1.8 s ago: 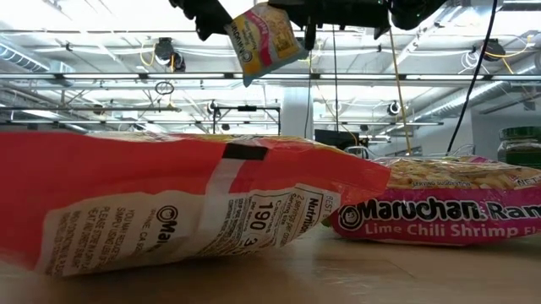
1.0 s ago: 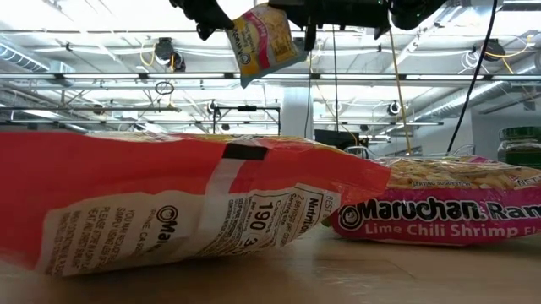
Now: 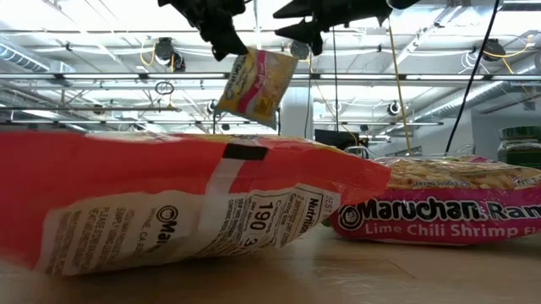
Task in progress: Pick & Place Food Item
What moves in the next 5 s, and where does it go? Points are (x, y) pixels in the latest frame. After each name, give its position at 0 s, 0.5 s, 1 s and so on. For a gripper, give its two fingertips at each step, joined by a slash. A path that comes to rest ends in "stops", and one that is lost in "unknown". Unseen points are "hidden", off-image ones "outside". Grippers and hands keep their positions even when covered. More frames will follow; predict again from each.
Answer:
yellow ramen packet: (256, 86) (269, 81) (281, 76) (279, 77) (280, 78) (281, 76) (308, 61) (362, 69) (399, 92) (423, 115) (437, 128)
robot's left gripper: (247, 53)/(247, 53) (260, 49)/(260, 49) (265, 46)/(265, 46) (265, 46)/(265, 46) (265, 51)/(265, 48) (261, 14)/(262, 6) (228, 0)/outside (221, 12)/(227, 7) (217, 23)/(223, 18) (228, 34)/(233, 29) (233, 37)/(239, 31)
robot's right gripper: (273, 16)/(275, 31) (274, 30)/(276, 45) (276, 35)/(278, 48) (278, 45)/(278, 46) (278, 45)/(278, 45) (280, 46)/(280, 46) (311, 32)/(311, 32) (363, 47)/(363, 47) (396, 68)/(396, 68) (423, 93)/(423, 93) (439, 106)/(439, 106)

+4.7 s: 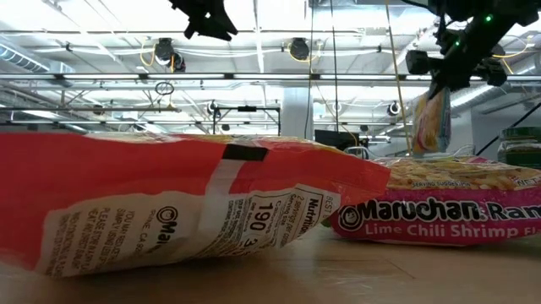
yellow ramen packet: (432, 124) (440, 131) (448, 138) (452, 147) (453, 157) (456, 160) stops
robot's left gripper: (232, 39)/(237, 33) (234, 37)/(239, 31) (234, 36)/(240, 30) (234, 36)/(240, 30) (234, 37)/(240, 30) (234, 37)/(240, 30) (234, 37)/(240, 30) (234, 37)/(240, 30) (234, 37)/(240, 30) (240, 32)/(245, 25) (233, 37)/(233, 29)
robot's right gripper: (429, 97)/(429, 97) (442, 112)/(442, 112) (447, 114)/(447, 114) (450, 124)/(450, 124) (448, 131)/(448, 131) (453, 137)/(453, 137) (453, 138)/(453, 138) (450, 138)/(456, 137) (436, 112)/(444, 110) (377, 58)/(381, 61) (340, 68)/(343, 75)

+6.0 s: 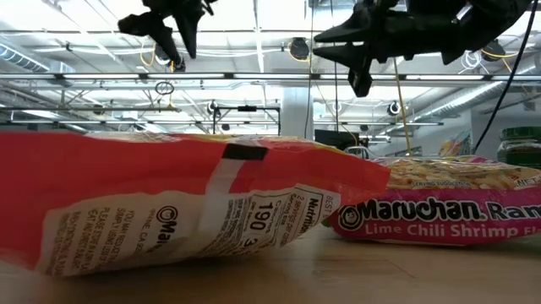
metal fork: hidden hidden hidden hidden hidden hidden (199, 71) (224, 34) (240, 60) (257, 91) (267, 115)
robot's left gripper: (178, 66)/(193, 60) (131, 140)/(147, 140) (161, 164)/(180, 158) (158, 182)/(177, 179) (157, 202)/(176, 199) (177, 179)/(182, 177) (228, 79)/(231, 77) (238, 22)/(240, 20) (256, 58)/(258, 55) (272, 87)/(274, 86) (283, 110)/(285, 109)
robot's right gripper: (315, 40)/(313, 50) (330, 34)/(328, 46) (330, 35)/(327, 47) (327, 47)/(325, 57) (329, 53)/(327, 63) (329, 57)/(328, 67) (328, 55)/(326, 65) (316, 5)/(314, 16) (311, 32)/(310, 41) (313, 63)/(313, 71) (318, 86)/(320, 94)

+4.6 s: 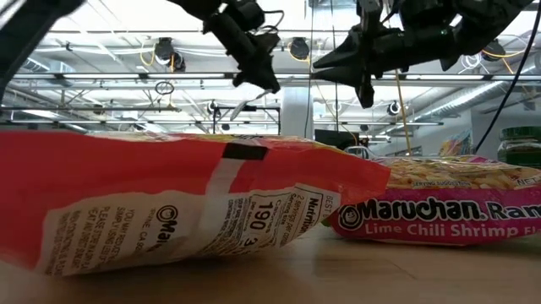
metal fork: (260, 95) (269, 120) hidden hidden hidden hidden hidden hidden hidden hidden hidden
robot's left gripper: (277, 90)/(279, 89) (284, 117)/(286, 116) (289, 144)/(290, 144) (290, 162)/(292, 161) (288, 171)/(289, 171) (288, 170)/(289, 170) (287, 171)/(289, 170) (288, 128)/(291, 127) (299, 11)/(302, 5) outside outside
robot's right gripper: (313, 67)/(314, 75) (319, 88)/(320, 95) (320, 92)/(323, 100) (322, 97)/(325, 104) (323, 99)/(326, 106) (324, 101)/(326, 108) (324, 101)/(326, 108) (324, 101)/(326, 108) (328, 105)/(330, 112) (333, 98)/(334, 107) (342, 94)/(342, 103)

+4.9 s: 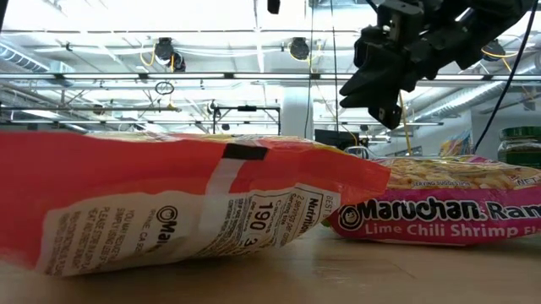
robot's left gripper: outside outside (188, 48)/(193, 40) (169, 106)/(175, 101) (156, 142)/(161, 138) (165, 145)/(172, 143) (161, 147)/(176, 142) (147, 181)/(161, 180) (141, 190)/(154, 192) (131, 206)/(143, 209) (135, 197)/(136, 197)

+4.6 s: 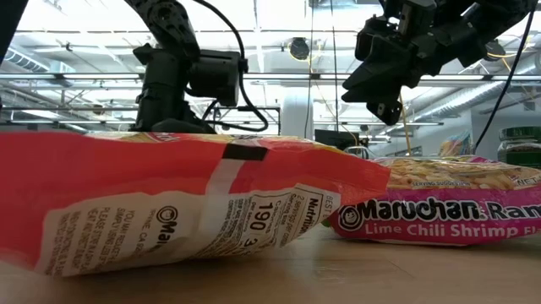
metal spoon: hidden hidden (133, 87) (181, 49) (224, 19) (241, 12) (258, 7) (259, 8) (257, 14) (256, 19) (265, 43)
robot's left gripper: (131, 207)/(141, 208) (136, 185)/(137, 185) (152, 114)/(152, 113) (217, 30)/(217, 30) (217, 22)/(217, 21) (228, 10)/(228, 9) outside (247, 3)/outside (260, 24)/(261, 11) (282, 11)/outside (277, 20)/(276, 4)
robot's right gripper: (344, 89)/(343, 98) (343, 88)/(342, 98) (342, 86)/(341, 96) (331, 62)/(329, 72) outside (290, 1)/outside (282, 40)/(275, 36) (284, 44)/(283, 43) (287, 47)/(286, 47) (295, 57)/(294, 57) (307, 72)/(306, 72)

